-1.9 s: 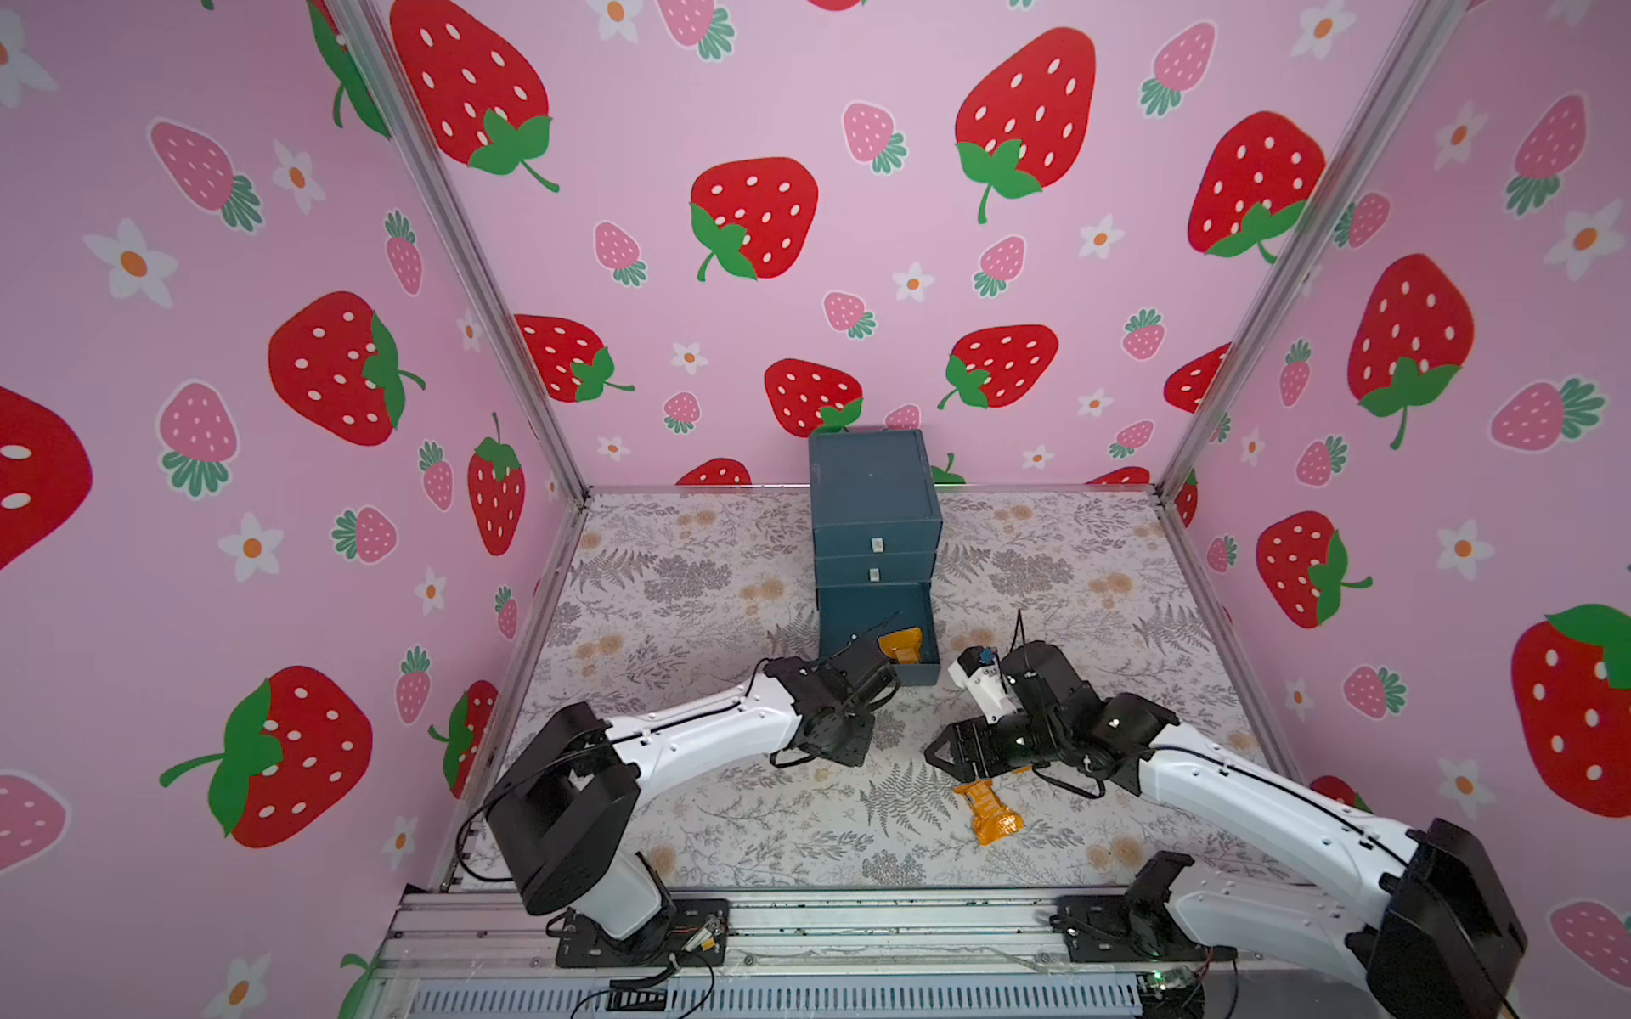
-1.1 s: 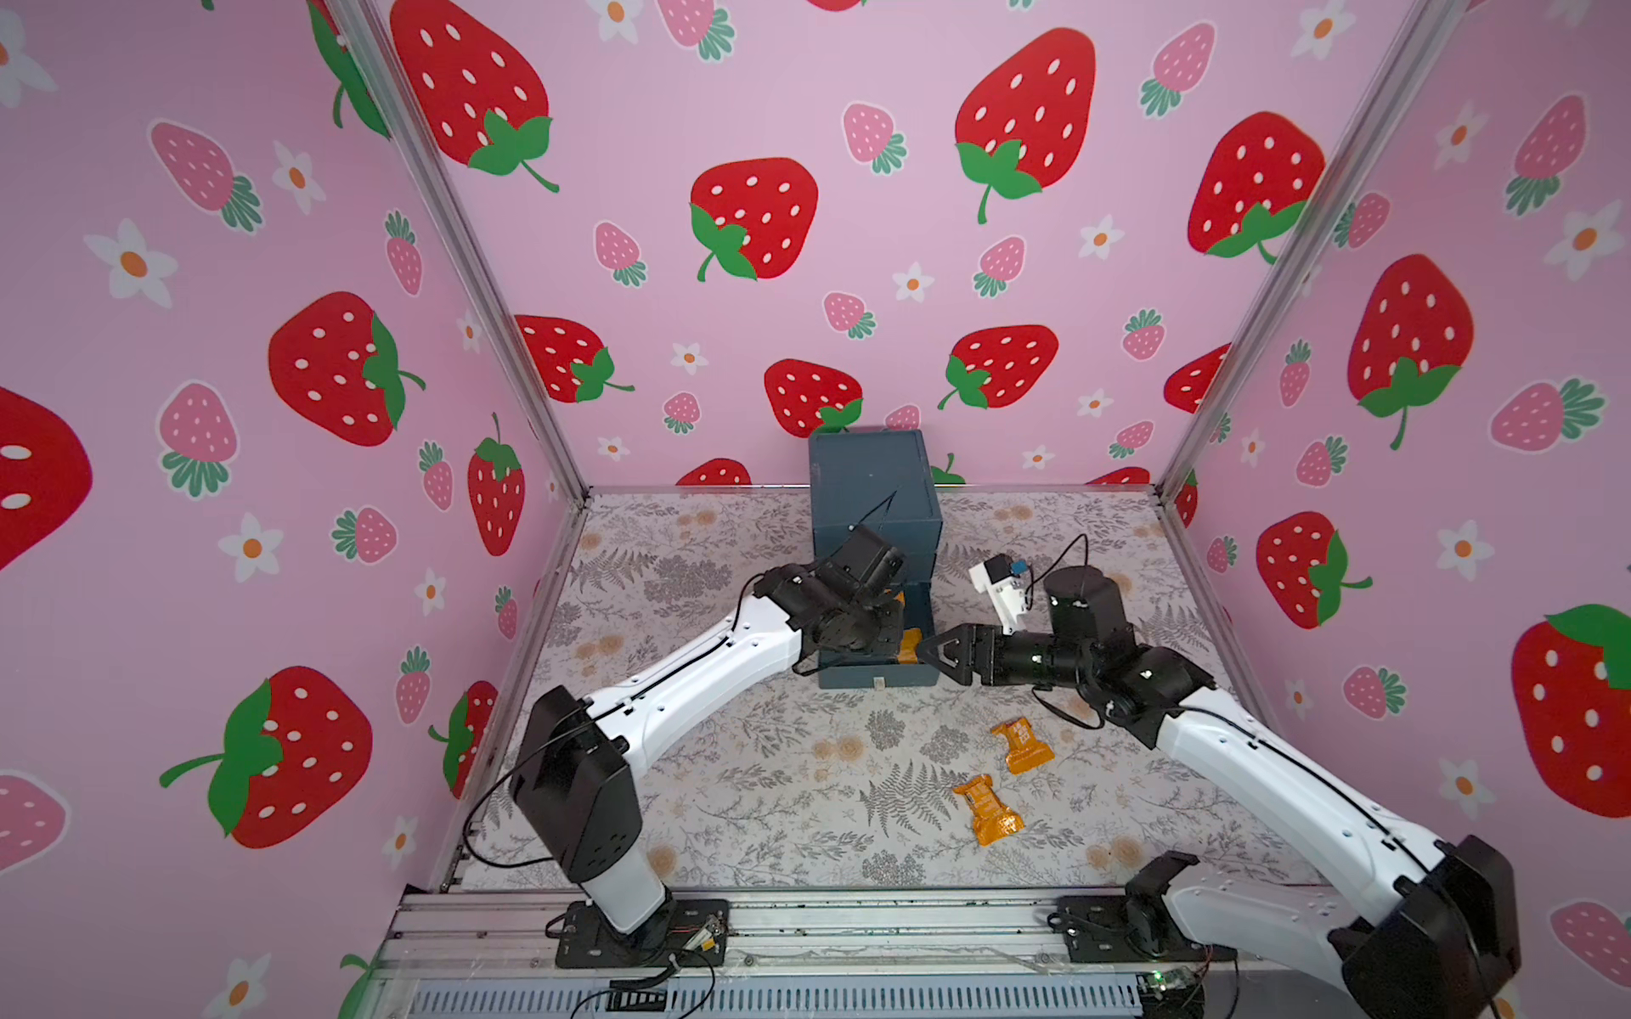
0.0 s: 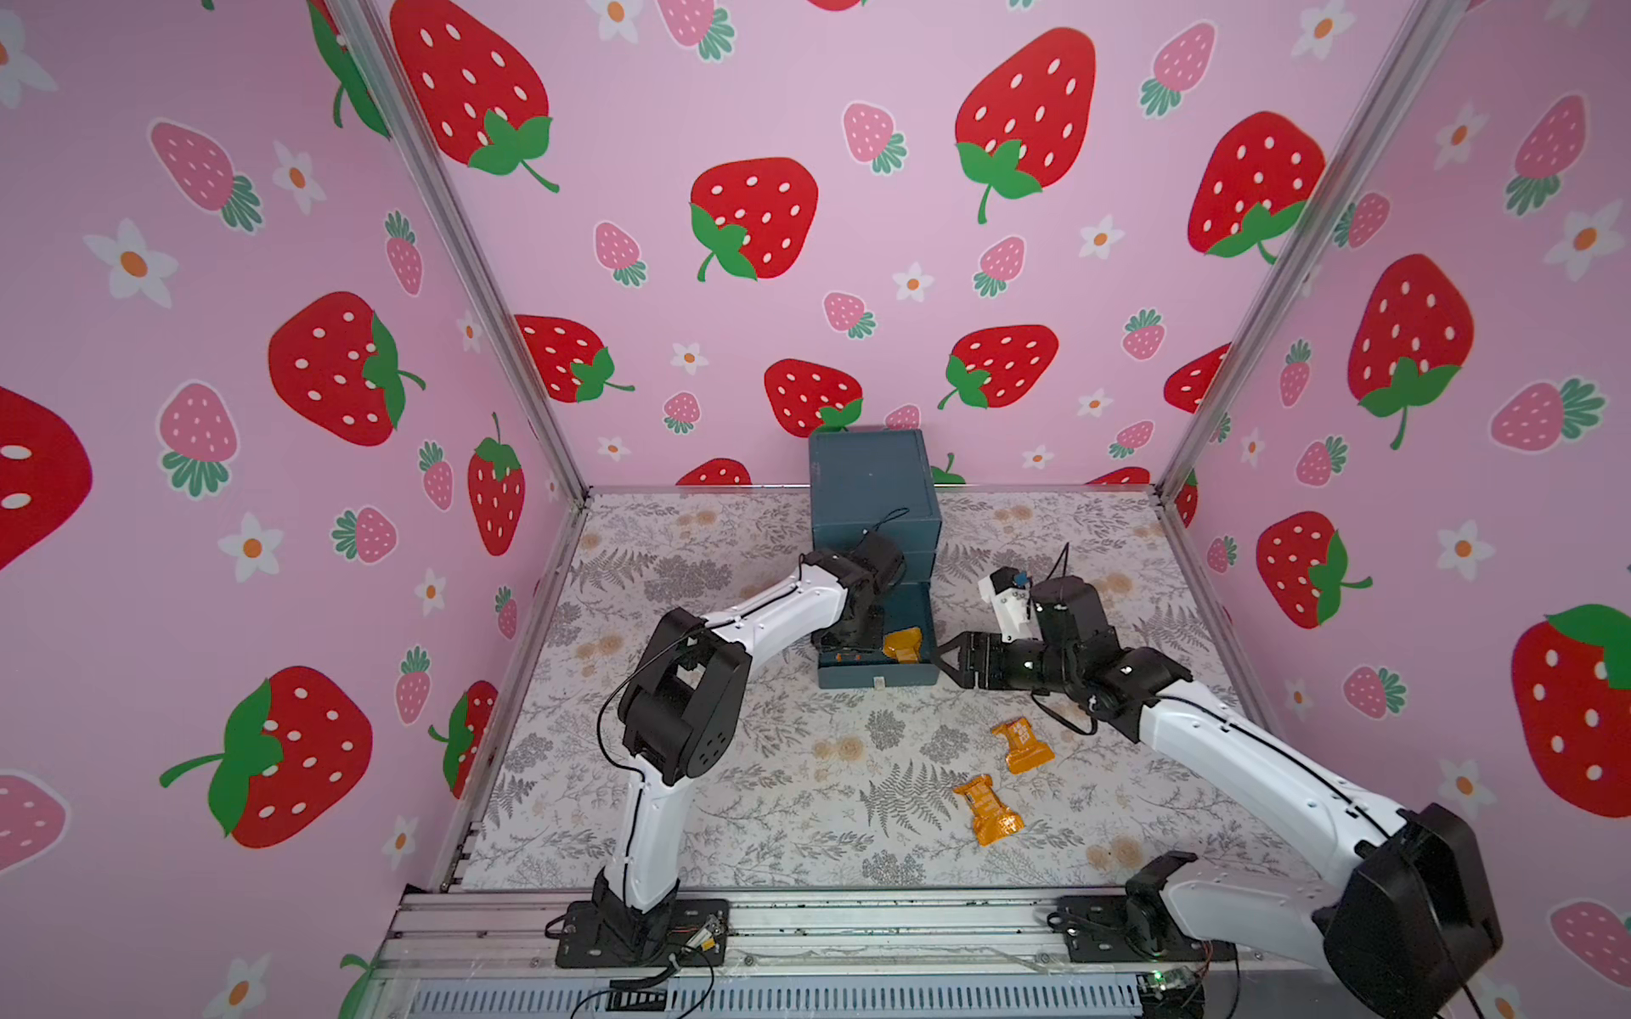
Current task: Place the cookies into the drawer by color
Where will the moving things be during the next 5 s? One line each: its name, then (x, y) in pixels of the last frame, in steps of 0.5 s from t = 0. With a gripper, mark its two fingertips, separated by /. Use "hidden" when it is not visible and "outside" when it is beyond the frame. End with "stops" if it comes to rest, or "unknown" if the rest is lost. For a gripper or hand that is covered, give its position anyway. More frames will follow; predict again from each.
robot's left gripper: (842, 645)/(862, 646) (835, 650)/(855, 652) (831, 654)/(853, 656) (830, 642)/(864, 646) (837, 634)/(879, 634) (850, 698)/(899, 703) (858, 701)/(906, 712) (851, 703)/(898, 714) (851, 708)/(898, 718) stops
robot's right gripper: (933, 655)/(965, 655) (930, 658)/(963, 658) (930, 664)/(963, 663) (931, 665)/(965, 664) (949, 668)/(989, 667) (1004, 734)/(1050, 743) (1004, 738)/(1046, 744) (1000, 734)/(1031, 736) (991, 720)/(1033, 721) (987, 735)/(1021, 737) (984, 730)/(1015, 729)

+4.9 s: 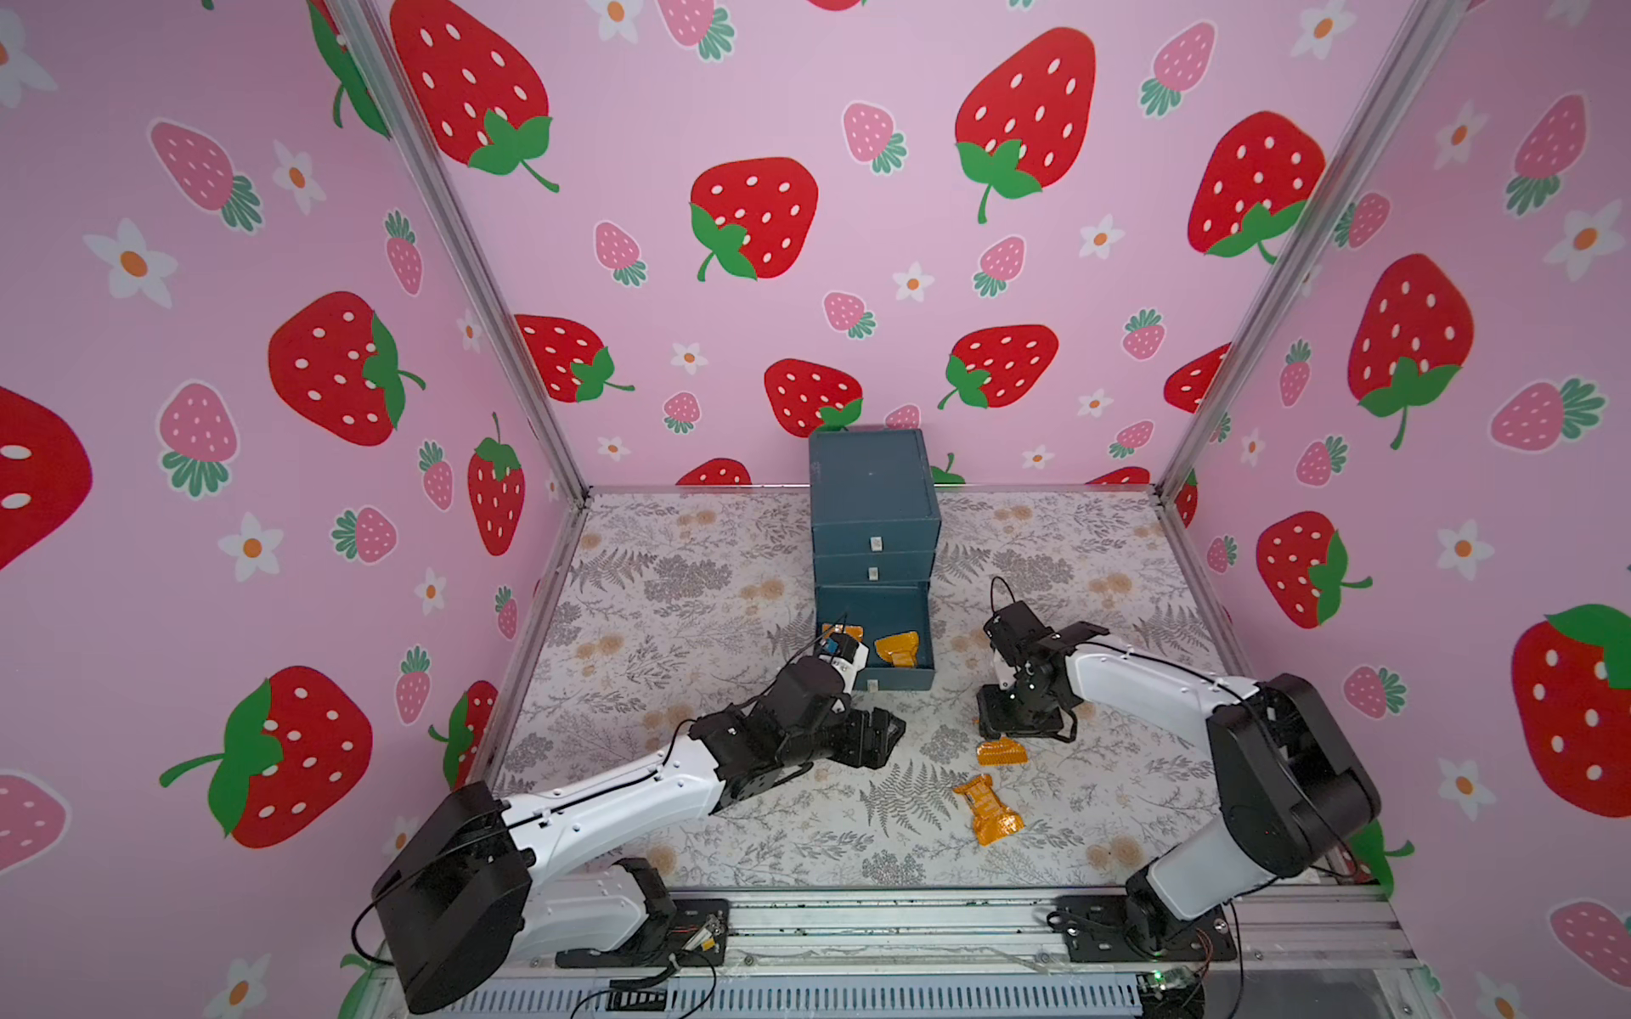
orange cookie packet: (1002, 739) (1002, 736) (951, 701) (912, 647) (894, 642) (887, 650) (896, 651) stops
robot's left gripper: (857, 715)/(904, 728) (855, 714)/(902, 727) (859, 684)/(900, 685) (847, 660)/(885, 642) (811, 653)/(853, 628) (807, 665)/(851, 644) (808, 666)/(853, 647) (809, 668)/(854, 649) (853, 677)/(904, 671) (909, 788)/(968, 802) (952, 805)/(1013, 818)
robot's right gripper: (984, 729)/(1017, 729) (987, 728)/(1007, 728) (935, 689)/(950, 692) (907, 635)/(920, 638) (888, 628)/(906, 630) (872, 637)/(890, 639) (885, 637)/(907, 639) (883, 640)/(914, 642) (915, 624)/(948, 629) (1006, 696)/(1042, 706) (1022, 698)/(1057, 707)

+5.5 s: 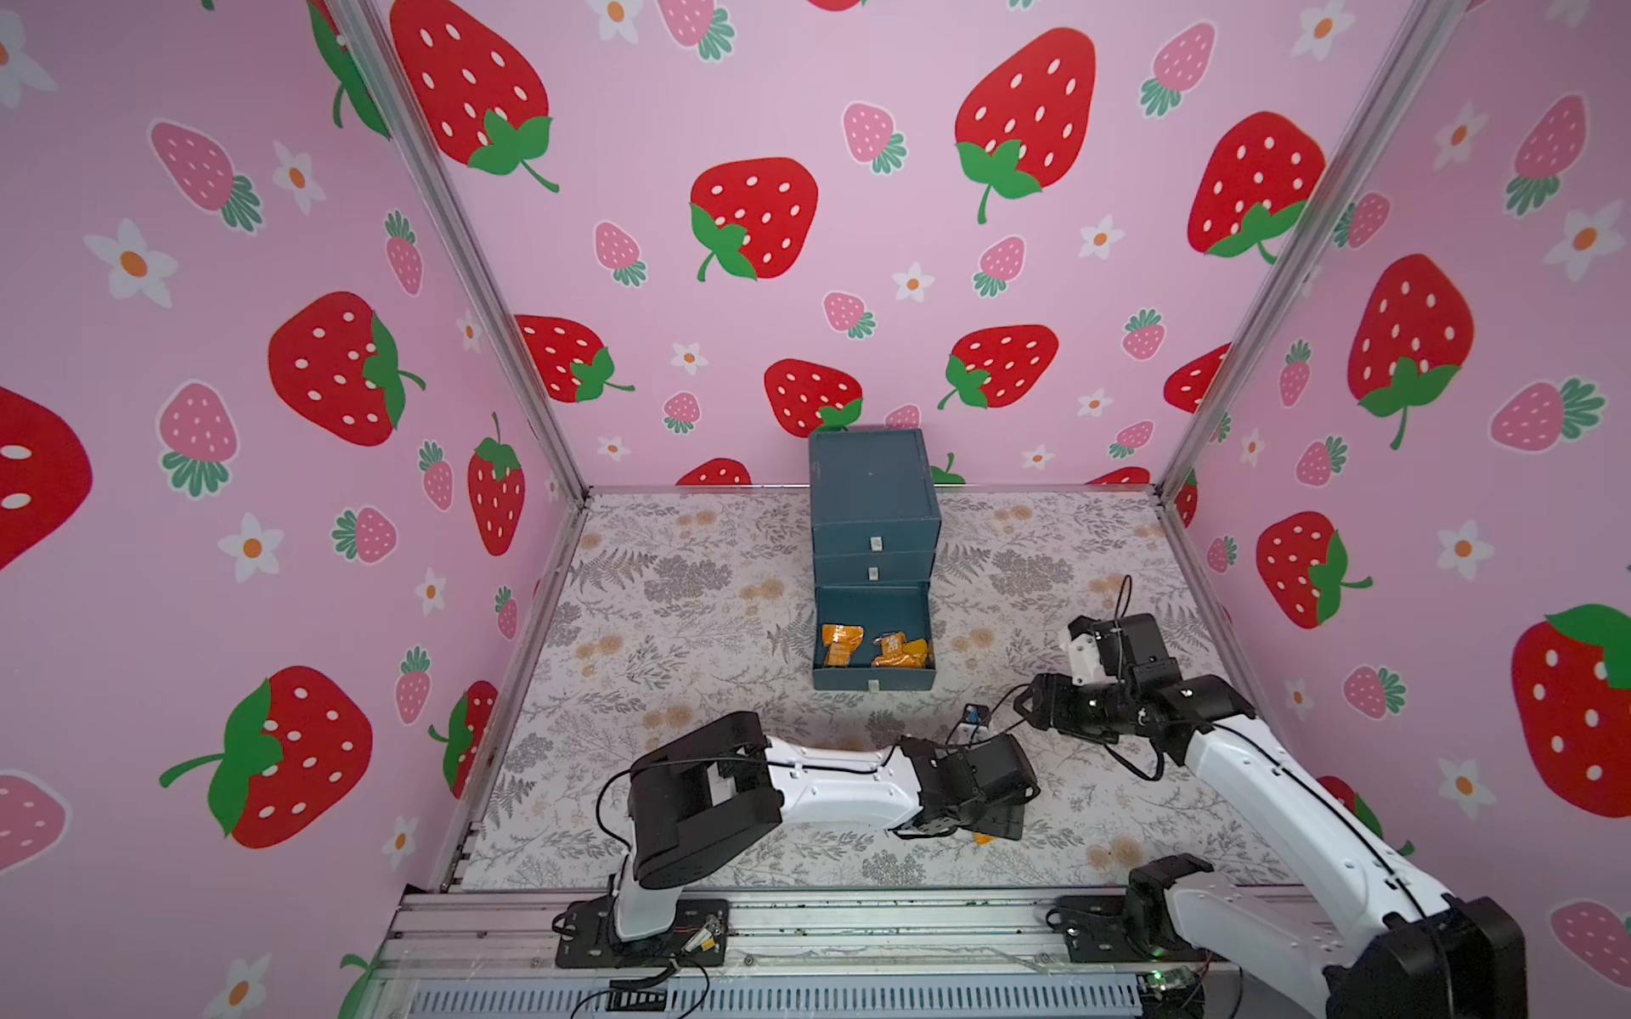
orange cookie packet: (989, 810) (986, 809) (982, 808) (966, 780) hidden (851, 652) stops
robot's left gripper: (958, 798)/(1018, 811) (947, 786)/(996, 802) (944, 787)/(975, 801) (946, 777)/(968, 787) (918, 692)/(943, 697) (836, 633)/(859, 632) (845, 643)/(867, 643) (852, 640)/(872, 640) (849, 639)/(875, 639) (842, 613)/(885, 613) (818, 543)/(868, 532)
robot's right gripper: (1017, 702)/(1050, 712) (1014, 704)/(1047, 713) (1013, 705)/(1045, 715) (1014, 701)/(1048, 709) (1007, 676)/(1038, 681) (980, 603)/(1005, 615) (935, 628)/(965, 636) (929, 635)/(960, 639) (928, 637)/(961, 641) (928, 642)/(960, 643) (862, 679)/(887, 666)

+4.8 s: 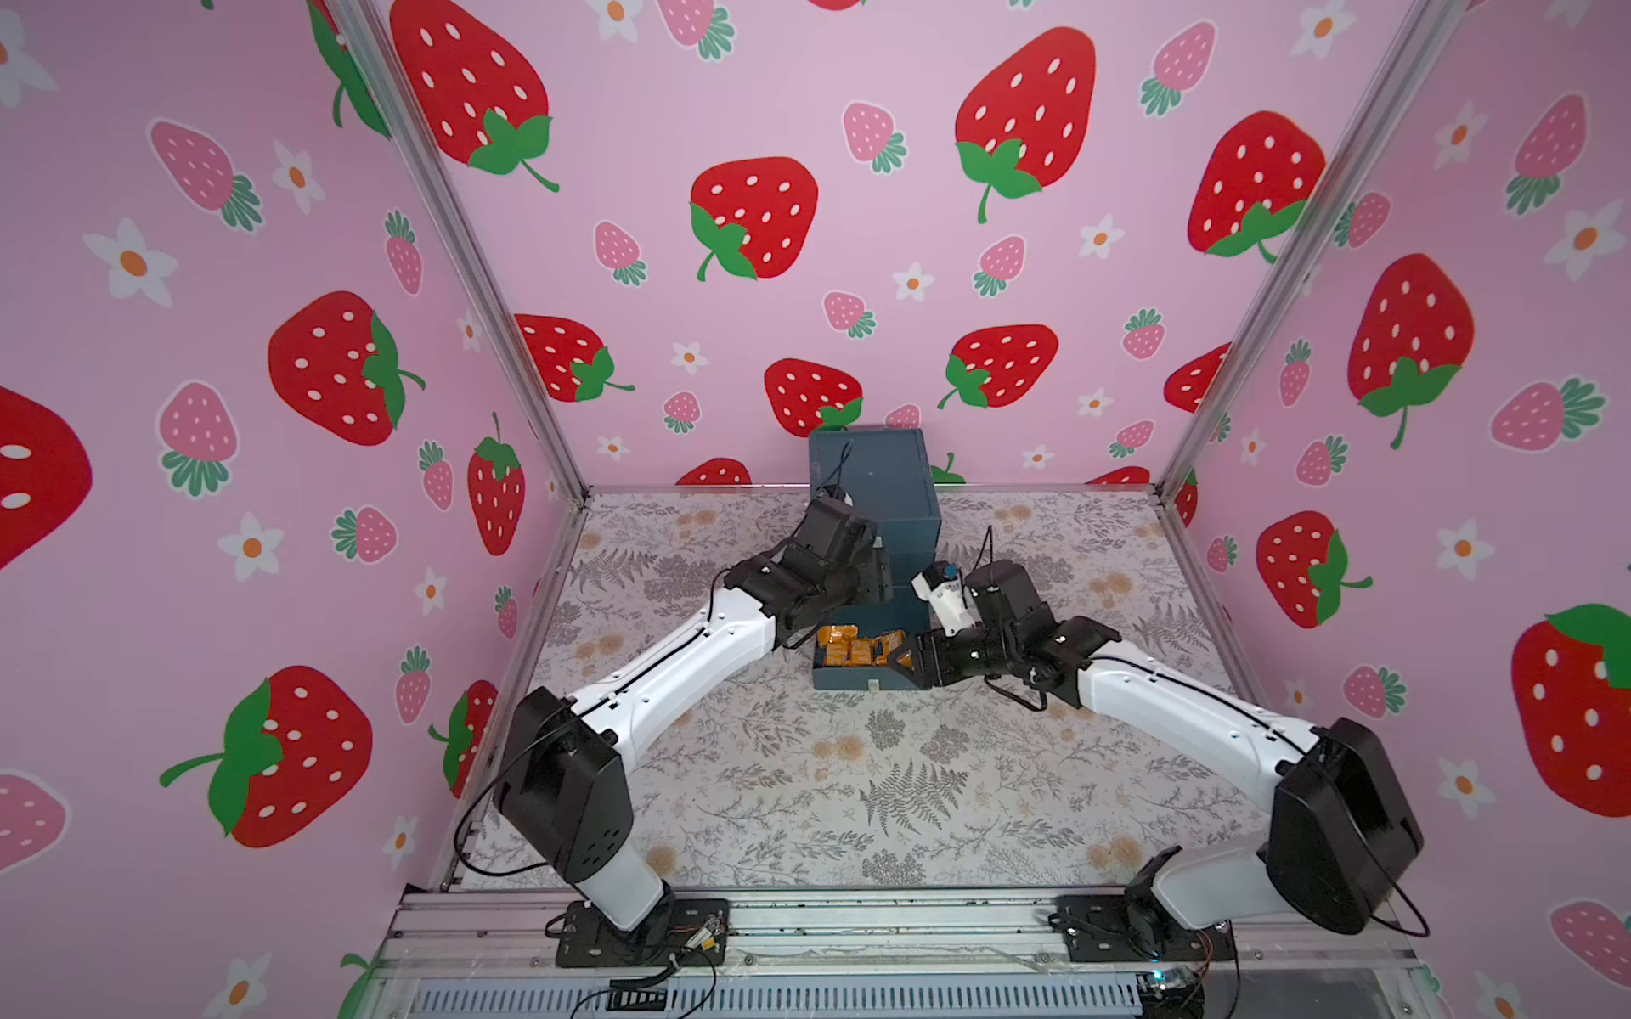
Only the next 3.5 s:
teal bottom drawer: (872, 639) (872, 639) (872, 625) (872, 597) (872, 586) stops
orange cookie packet: (897, 652) hidden hidden (892, 588) hidden hidden hidden hidden
orange cookie packet: (902, 652) hidden hidden (902, 588) hidden hidden hidden hidden
robot's left gripper: (839, 572)/(888, 568) (800, 520)/(847, 507) (801, 506)/(836, 496) (813, 508)/(843, 499) (813, 508)/(842, 499) (771, 536)/(829, 521) (665, 637)/(732, 640) (628, 653)/(692, 646)
robot's right gripper: (889, 659)/(917, 650) (828, 724)/(849, 707) (841, 690)/(863, 673) (851, 641)/(868, 623) (854, 612)/(863, 596) (842, 622)/(871, 580) (1008, 611)/(1072, 590) (1068, 629)/(1133, 631)

